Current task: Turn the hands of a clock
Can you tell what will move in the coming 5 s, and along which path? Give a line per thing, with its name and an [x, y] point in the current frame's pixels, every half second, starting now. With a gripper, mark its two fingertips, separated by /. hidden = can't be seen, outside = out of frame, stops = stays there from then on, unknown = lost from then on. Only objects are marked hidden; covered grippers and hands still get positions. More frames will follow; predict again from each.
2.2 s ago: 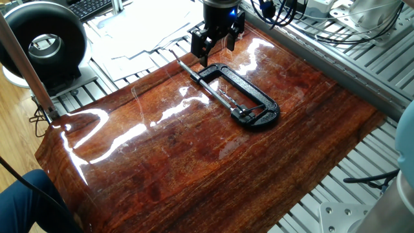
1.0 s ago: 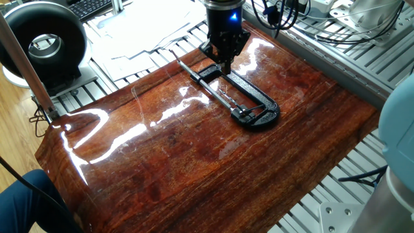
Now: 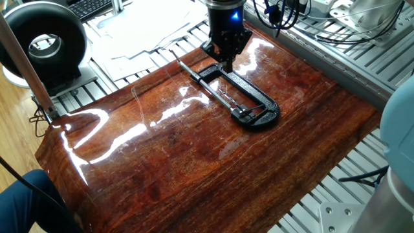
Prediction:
gripper: [229, 72]/[230, 71] [226, 70]/[226, 70] [221, 67]/[221, 67] [220, 69]/[220, 69] [222, 82]/[222, 81] [224, 91]/[224, 90] [221, 95]/[221, 94] [218, 97]/[218, 96] [217, 96]/[217, 96] [221, 97]/[222, 97] [226, 98]/[226, 98]

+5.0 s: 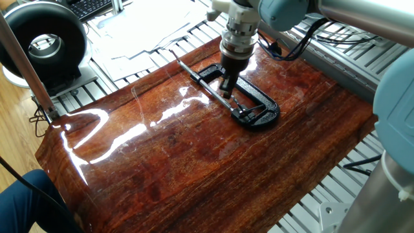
thin metal clock hand: [234, 99] [236, 99] [239, 98] [241, 98] [242, 98] [242, 98] [242, 98] [243, 99] [246, 100] [251, 102] [253, 103]
gripper: [226, 98]/[226, 98] [231, 97]/[231, 96] [233, 97]/[233, 96] [237, 97]/[237, 97] [242, 97]/[242, 97] [237, 94]/[237, 94] [233, 93]/[233, 92] [236, 94]/[236, 93] [243, 96]/[243, 95] [249, 98]/[249, 98] [251, 99]/[251, 99]

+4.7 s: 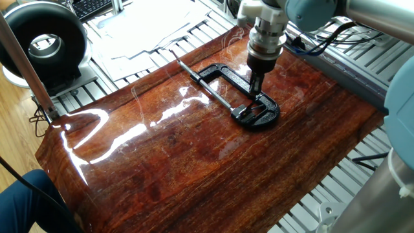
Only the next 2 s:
gripper: [250, 99]/[251, 99] [251, 97]/[251, 97] [246, 80]/[246, 79] [217, 65]/[217, 65] [193, 67]/[193, 67]

